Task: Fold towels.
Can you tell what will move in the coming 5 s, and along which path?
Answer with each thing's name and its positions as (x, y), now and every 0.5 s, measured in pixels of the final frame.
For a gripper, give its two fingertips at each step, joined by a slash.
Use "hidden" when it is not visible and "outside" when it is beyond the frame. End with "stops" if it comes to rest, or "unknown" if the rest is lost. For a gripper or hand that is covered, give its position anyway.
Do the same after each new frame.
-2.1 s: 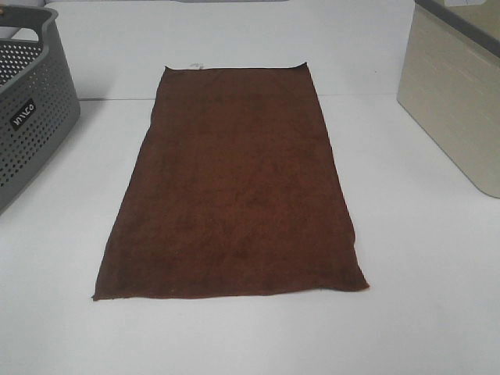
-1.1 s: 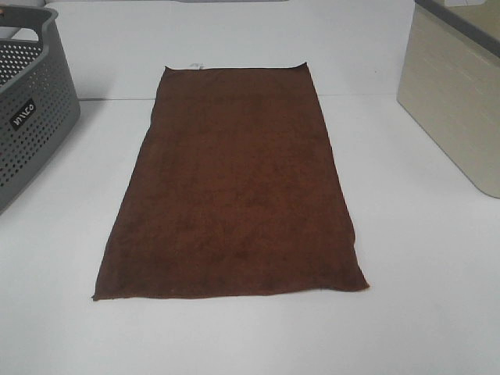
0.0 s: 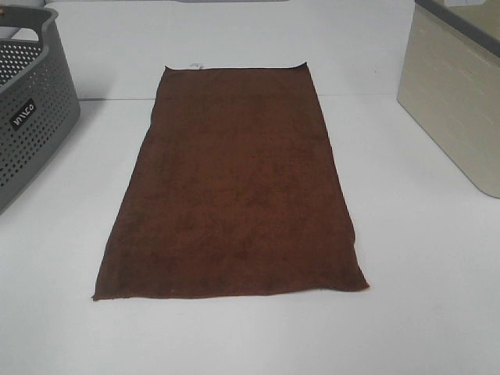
brown towel: (233, 194) (233, 194) (233, 194) (233, 194) (233, 194) (233, 194) (233, 194) (233, 194) (235, 194) (237, 194) (235, 215)
left gripper: outside outside outside outside outside (35, 212)/(4, 240) (98, 249)/(61, 271) (117, 250)/(85, 270) (152, 246)/(129, 262) (140, 259)/(137, 264) (123, 286)/(120, 293)
right gripper: outside outside outside outside outside (435, 222)/(495, 250) (370, 223)/(426, 246) (341, 236)/(386, 259) (314, 242)/(351, 257) (336, 256)/(339, 260) (349, 284)/(352, 289)

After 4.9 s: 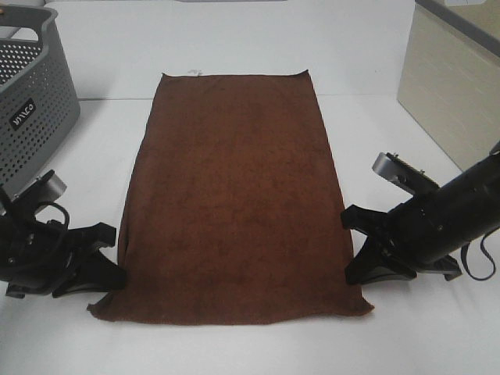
brown towel: (235, 210) (233, 244) (232, 209) (229, 164) (228, 145) (231, 130) (231, 129) (233, 137) stops
left gripper: (126, 277)/(123, 284) (106, 336)/(103, 343) (123, 267)/(120, 273) (141, 132)/(139, 137) (155, 83)/(152, 88) (163, 65)/(160, 70) (165, 72)/(162, 77) (174, 70)/(146, 85) (183, 77)/(149, 90) (178, 104)/(143, 120) (159, 126)/(121, 145)
right gripper: (346, 276)/(349, 280) (366, 327)/(370, 333) (346, 244)/(349, 249) (326, 140)/(329, 144) (311, 95)/(314, 99) (309, 69)/(312, 73) (309, 81)/(312, 85) (301, 75)/(328, 80) (293, 91)/(332, 98) (296, 103)/(337, 113) (301, 120)/(343, 133)

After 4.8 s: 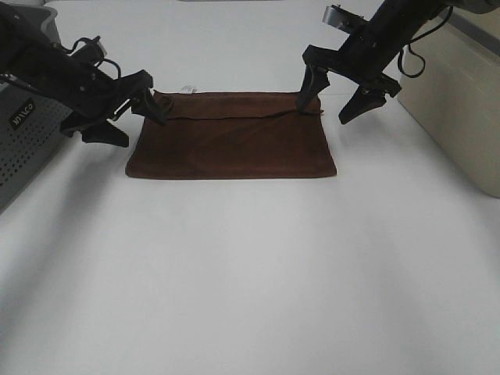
brown towel: (233, 138) (233, 138) (233, 138) (233, 137) (234, 137) (234, 150) (233, 166) (231, 171) (231, 166) stops
left gripper: (165, 122)/(127, 142) (150, 132)/(110, 150) (156, 150)/(120, 167) (155, 157)/(140, 167) (154, 156)/(151, 161) (142, 166)/(139, 171) (127, 184)/(123, 189) (124, 177)/(120, 182) (128, 143)/(124, 149) (136, 145)/(132, 151) (144, 148)/(134, 155)
right gripper: (299, 109)/(341, 121) (304, 137)/(347, 151) (307, 140)/(344, 149) (308, 153)/(324, 158) (309, 158)/(313, 161) (321, 168)/(325, 171) (333, 181)/(337, 185) (333, 172)/(337, 175) (329, 147)/(334, 150) (320, 151)/(325, 154) (312, 150)/(325, 154)

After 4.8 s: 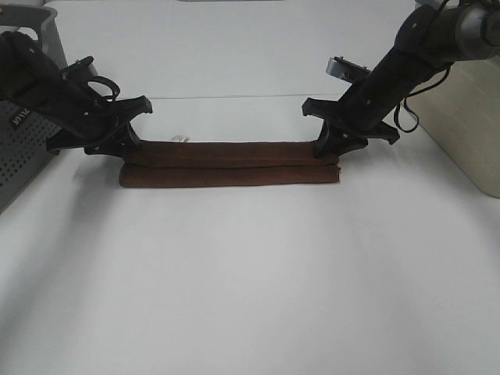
brown towel: (230, 164) (230, 164) (230, 164) (222, 162) (170, 147) (196, 144) (212, 157) (216, 159) stops
left gripper: (141, 147)/(137, 152) (149, 148)/(130, 159) (158, 150)/(124, 165) (141, 148)/(137, 154) (105, 95)/(101, 99) (182, 74)/(174, 78) (249, 116)/(224, 127) (214, 86)/(174, 103) (181, 75)/(138, 92) (165, 77)/(120, 93) (165, 77)/(120, 93)
right gripper: (315, 153)/(320, 156) (309, 144)/(334, 152) (302, 135)/(349, 147) (303, 134)/(349, 146) (305, 115)/(354, 128) (312, 85)/(363, 99) (314, 79)/(366, 94) (267, 81)/(312, 105) (225, 110)/(267, 137) (198, 151)/(239, 173) (208, 151)/(251, 168)

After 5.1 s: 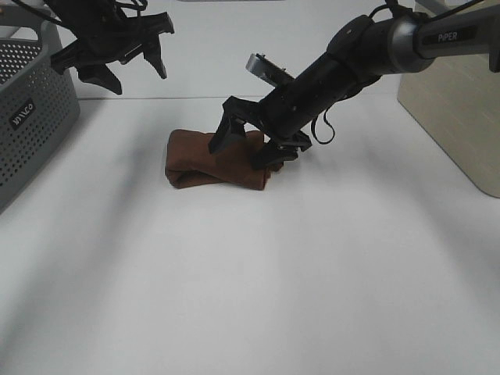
left gripper: (165, 77)/(120, 93) (141, 67)/(92, 78) (118, 58)/(64, 63) (81, 47)/(29, 50) (42, 40)/(0, 43) outside outside outside outside outside outside
right gripper: (211, 151)/(254, 166) (237, 134)/(284, 144) (262, 117)/(315, 121) (294, 102)/(352, 101) (364, 126)/(433, 123) (424, 168)/(498, 164) outside outside outside outside outside

